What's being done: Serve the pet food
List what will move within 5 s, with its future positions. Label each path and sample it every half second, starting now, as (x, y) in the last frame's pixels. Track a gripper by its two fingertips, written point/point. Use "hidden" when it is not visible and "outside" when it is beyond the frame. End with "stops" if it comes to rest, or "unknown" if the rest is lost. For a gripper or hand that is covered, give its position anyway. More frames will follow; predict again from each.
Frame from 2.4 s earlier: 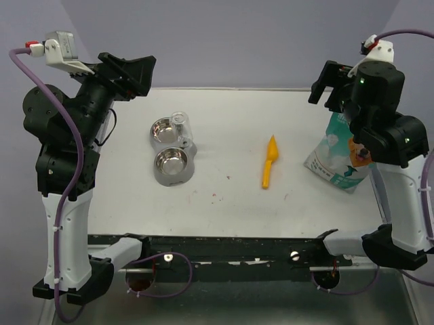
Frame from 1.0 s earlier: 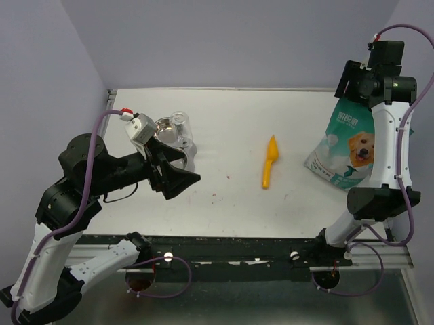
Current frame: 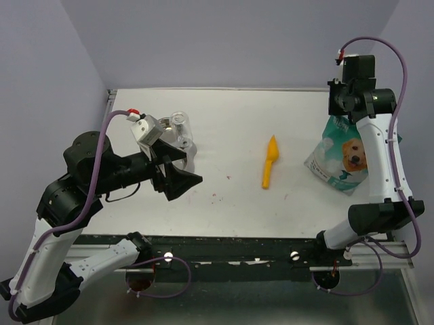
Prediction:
teal dog food bag: (346, 150) (330, 147) (317, 145) (321, 147) (323, 148) (323, 147) (321, 146) (316, 144) (306, 139) (301, 138) (302, 139)
yellow plastic scoop: (271, 159) (271, 159) (271, 159) (271, 159) (271, 159) (274, 159) (270, 160) (244, 163) (230, 164) stops
robot's left gripper: (190, 156)/(204, 178) (204, 149)/(220, 161) (218, 157)/(234, 161) (251, 174)/(265, 171) (261, 171)/(274, 167) (263, 167)/(274, 164) (270, 170)/(274, 169) (233, 176)/(237, 176) (223, 175)/(227, 176) (220, 164)/(236, 164) (285, 107)/(300, 100)
robot's right gripper: (335, 109)/(335, 109) (319, 99)/(319, 99) (302, 96)/(302, 96) (311, 100)/(311, 100) (313, 102)/(313, 102) (309, 101)/(309, 101) (309, 101)/(309, 101) (305, 100)/(305, 100) (293, 88)/(293, 88) stops

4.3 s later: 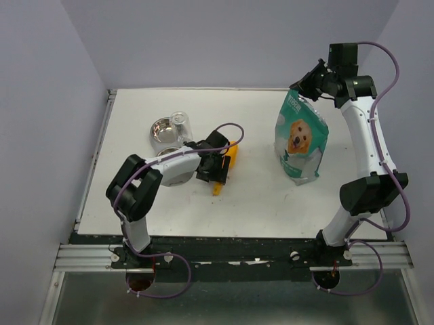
teal dog food bag: (300, 137) (302, 138) (303, 140) (303, 141) (300, 141) (291, 144) (283, 148) (274, 152) stops
robot's left gripper: (211, 181)/(225, 184) (245, 137)/(261, 134) (296, 112)/(309, 106) (303, 108)/(312, 103) (303, 107)/(303, 107) (289, 114)/(289, 114) (278, 119)/(278, 119) (274, 116)/(274, 116) (281, 120)/(281, 120) (277, 111)/(285, 108) (273, 111)/(282, 108)
robot's right gripper: (290, 88)/(290, 88) (290, 87)/(290, 87) (292, 89)/(292, 89) (292, 90)/(292, 90) (295, 78)/(305, 84) (295, 117)/(304, 121) (279, 130)/(279, 130) (268, 128)/(268, 128) (275, 131)/(276, 132) (279, 127)/(279, 127) (279, 126)/(279, 126)

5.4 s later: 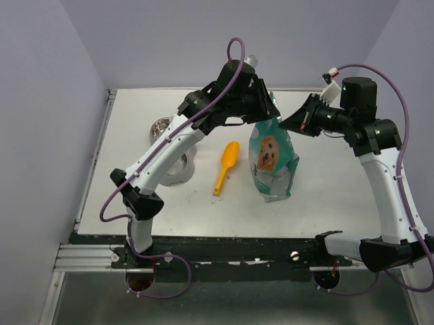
robot's left gripper: (272, 116)/(279, 114) (277, 118)/(277, 118) (280, 118)/(280, 118) (282, 118)/(284, 117) (282, 118)/(287, 116) (280, 118)/(286, 115) (280, 117)/(285, 115) (280, 118)/(286, 115) stops
robot's right gripper: (280, 125)/(280, 125) (282, 123)/(282, 123) (282, 123)/(284, 124) (283, 125)/(286, 126) (285, 120)/(288, 122) (287, 119)/(287, 119) (288, 120)/(288, 120) (288, 120)/(289, 120) (281, 122)/(281, 122) (280, 124)/(280, 124) (278, 126)/(278, 126)

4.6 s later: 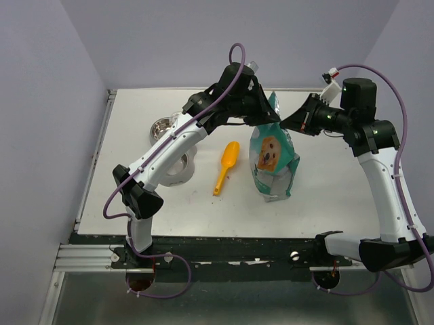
robot's left gripper: (278, 120)/(279, 119) (276, 119)/(282, 117) (274, 121)/(275, 121) (275, 122)/(275, 122) (275, 123)/(275, 123) (273, 123)/(273, 123) (267, 124)/(267, 124) (266, 123)/(280, 118) (271, 120)/(282, 116) (276, 123)/(279, 122) (278, 124)/(278, 124)
robot's right gripper: (280, 124)/(280, 124) (278, 126)/(278, 126) (278, 126)/(278, 126) (279, 125)/(279, 125) (277, 125)/(277, 125) (274, 126)/(274, 126) (295, 117)/(295, 117) (286, 114)/(296, 118) (283, 126)/(284, 126) (279, 128)/(279, 128) (280, 129)/(280, 129)

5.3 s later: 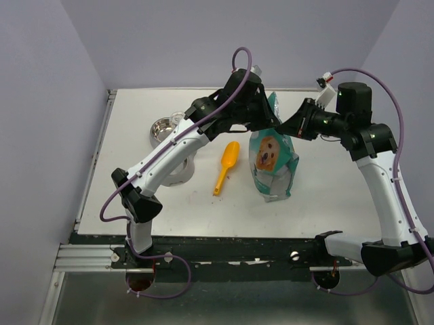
robot's left gripper: (278, 124)/(280, 124) (271, 127)/(277, 125) (274, 126)/(274, 126) (276, 125)/(276, 125) (271, 127)/(271, 127) (265, 132)/(277, 129) (265, 124)/(278, 121) (271, 124)/(275, 123) (270, 123)/(270, 123) (261, 121)/(271, 118) (268, 104)/(273, 101)

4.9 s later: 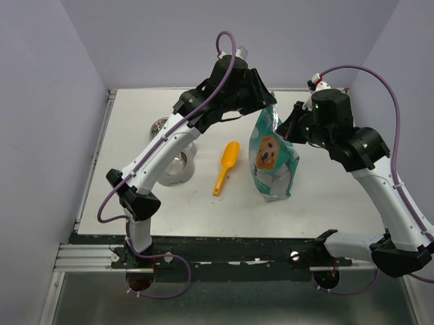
robot's left gripper: (266, 104)/(275, 101) (268, 108)/(272, 106) (272, 110)/(272, 110) (275, 112)/(275, 112) (275, 113)/(275, 113) (273, 114)/(276, 114) (277, 112)/(277, 112) (271, 115)/(271, 115) (260, 121)/(260, 121) (266, 113)/(282, 106) (275, 113)/(282, 110)
robot's right gripper: (277, 129)/(277, 129) (277, 129)/(277, 129) (275, 129)/(275, 129) (280, 118)/(285, 119) (276, 117)/(277, 117) (277, 116)/(277, 116) (278, 116)/(278, 116) (282, 117)/(282, 117) (292, 113)/(292, 113) (287, 114)/(287, 114) (285, 115)/(285, 115)

